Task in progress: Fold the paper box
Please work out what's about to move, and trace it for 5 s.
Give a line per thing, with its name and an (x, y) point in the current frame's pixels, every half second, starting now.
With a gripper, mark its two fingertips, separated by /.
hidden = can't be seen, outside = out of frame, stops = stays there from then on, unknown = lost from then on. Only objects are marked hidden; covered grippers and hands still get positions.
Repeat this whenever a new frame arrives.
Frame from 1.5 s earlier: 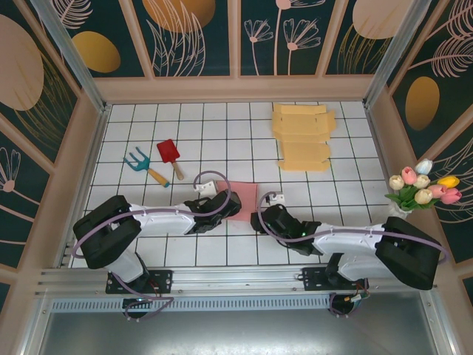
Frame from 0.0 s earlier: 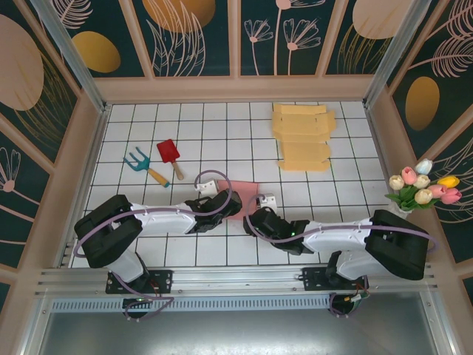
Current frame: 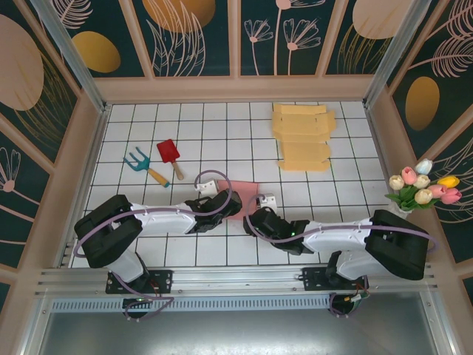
pink paper box: (237, 200) (237, 200) (237, 200) (237, 200) (237, 200) (237, 198) (238, 195) (239, 191) (235, 189) stops
robot's left gripper: (213, 208)/(234, 199) (212, 207)/(234, 199) (212, 207)/(234, 199) (212, 207)/(233, 199) (213, 207)/(234, 199) (214, 207)/(235, 199) (217, 204)/(236, 197) (218, 201)/(237, 194) (213, 199)/(236, 192) (207, 164)/(231, 161) (225, 169)/(245, 169)
robot's right gripper: (248, 218)/(261, 216) (247, 218)/(256, 216) (249, 218)/(256, 216) (250, 218)/(257, 216) (253, 215)/(260, 214) (254, 214)/(261, 212) (255, 208)/(263, 207) (252, 202)/(262, 201) (259, 199)/(265, 199) (267, 194)/(267, 194) (260, 189)/(261, 189)

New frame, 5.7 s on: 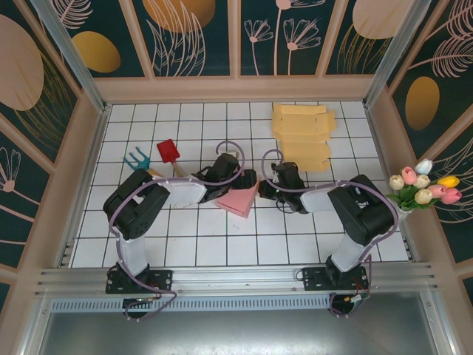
pink paper box: (236, 194) (239, 194) (241, 194) (243, 195) (244, 194) (244, 194) (245, 192) (250, 187) (242, 176) (232, 164) (226, 157)
robot's left gripper: (231, 177)/(252, 176) (212, 186)/(232, 181) (215, 198)/(234, 194) (221, 198)/(240, 192) (208, 186)/(227, 177) (207, 205)/(226, 197) (216, 206)/(234, 198) (227, 194)/(245, 187) (217, 156)/(235, 147) (188, 145)/(204, 133) (185, 157)/(201, 145)
robot's right gripper: (260, 187)/(260, 187) (268, 198)/(269, 198) (255, 215)/(256, 215) (244, 215)/(245, 215) (250, 203)/(254, 203) (258, 178)/(276, 178) (258, 178)/(272, 177) (254, 177)/(266, 175) (249, 159)/(260, 160) (233, 142)/(242, 144) (231, 146)/(242, 147)

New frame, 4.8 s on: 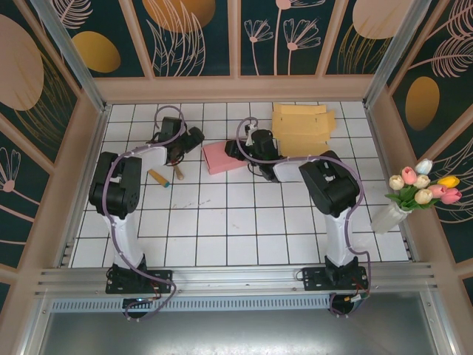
pink paper box: (225, 157) (226, 157) (226, 157) (226, 157) (229, 154) (232, 152) (232, 152) (230, 149) (210, 149) (202, 149) (205, 148)
robot's left gripper: (183, 149)/(199, 137) (198, 162)/(215, 152) (202, 170)/(220, 159) (204, 170)/(221, 160) (210, 167)/(227, 157) (214, 162)/(231, 152) (213, 162)/(230, 152) (212, 155)/(231, 146) (187, 153)/(205, 143) (179, 152)/(198, 141) (182, 150)/(201, 139)
robot's right gripper: (227, 144)/(236, 146) (239, 144)/(252, 144) (242, 148)/(255, 148) (244, 149)/(257, 149) (246, 152)/(259, 153) (247, 153)/(260, 155) (246, 152)/(258, 154) (242, 150)/(253, 151) (218, 154)/(229, 154) (212, 150)/(223, 150) (227, 151)/(238, 151)

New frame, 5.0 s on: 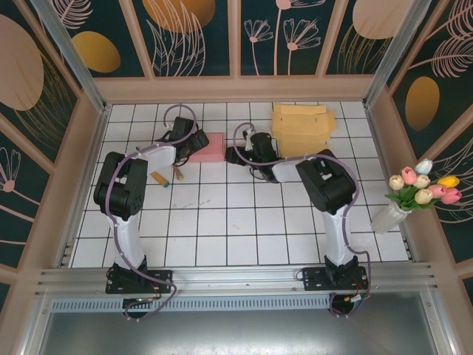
yellow cardboard box blank: (303, 137) (303, 137) (303, 137) (304, 136) (306, 141) (298, 161) (286, 177) (278, 182) stops
robot's left gripper: (182, 150)/(201, 139) (170, 142)/(190, 129) (169, 162)/(188, 148) (167, 168)/(185, 156) (162, 181)/(179, 170) (169, 184)/(185, 173) (175, 185)/(190, 173) (180, 185)/(196, 174) (203, 191)/(222, 184) (227, 168)/(247, 163) (229, 176)/(239, 174)
robot's right gripper: (227, 151)/(239, 151) (263, 138)/(278, 138) (277, 148)/(288, 147) (285, 145)/(285, 145) (289, 152)/(290, 152) (284, 178)/(284, 178) (274, 193)/(275, 193) (260, 202)/(263, 202) (264, 183)/(274, 182) (273, 187)/(284, 186) (273, 187)/(284, 186)

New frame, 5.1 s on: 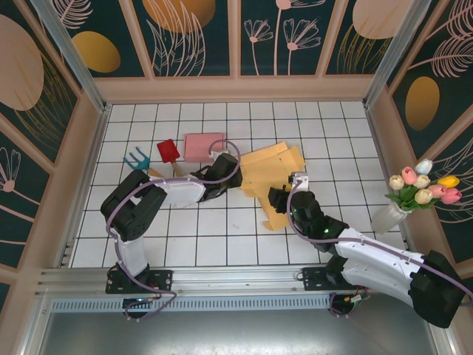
yellow cardboard box blank: (276, 184) (266, 182) (248, 191) (239, 196) (238, 197) (239, 197) (238, 198) (242, 198) (246, 197) (251, 213) (253, 216)
robot's left gripper: (230, 176)/(237, 174) (232, 169)/(232, 169) (204, 175)/(205, 175) (196, 181)/(196, 182) (194, 182)/(194, 182) (194, 182)/(194, 182) (194, 182)/(194, 182) (187, 179)/(193, 181) (178, 173)/(190, 174) (194, 168)/(204, 168) (204, 165)/(213, 164)
robot's right gripper: (273, 187)/(284, 186) (269, 185)/(280, 184) (239, 155)/(251, 142) (242, 163)/(243, 148) (249, 166)/(249, 154) (248, 165)/(248, 159) (249, 164)/(249, 162) (252, 164)/(252, 164) (253, 163)/(253, 163) (257, 178)/(257, 177) (259, 180)/(259, 180)

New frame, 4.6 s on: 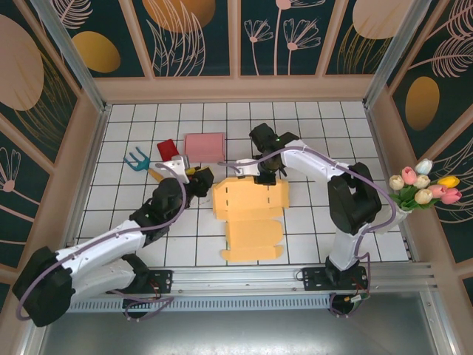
yellow cardboard box blank: (251, 216) (253, 216) (255, 216) (255, 215) (254, 215) (256, 215) (256, 214) (257, 212) (257, 210) (256, 208) (260, 204)
robot's left gripper: (200, 168)/(209, 167) (206, 166)/(215, 165) (226, 181)/(231, 180) (221, 183)/(226, 182) (211, 182)/(214, 180) (230, 182)/(233, 182) (214, 194)/(218, 193) (218, 201)/(220, 200) (232, 192)/(234, 192) (231, 185)/(233, 185) (181, 193)/(188, 191)
robot's right gripper: (257, 180)/(257, 179) (260, 181)/(260, 180) (262, 182)/(262, 181) (263, 179)/(263, 178) (263, 179)/(263, 178) (263, 179)/(263, 178) (263, 178)/(263, 177) (264, 175)/(264, 174) (264, 172)/(264, 172) (262, 170)/(262, 169) (264, 164)/(264, 164)

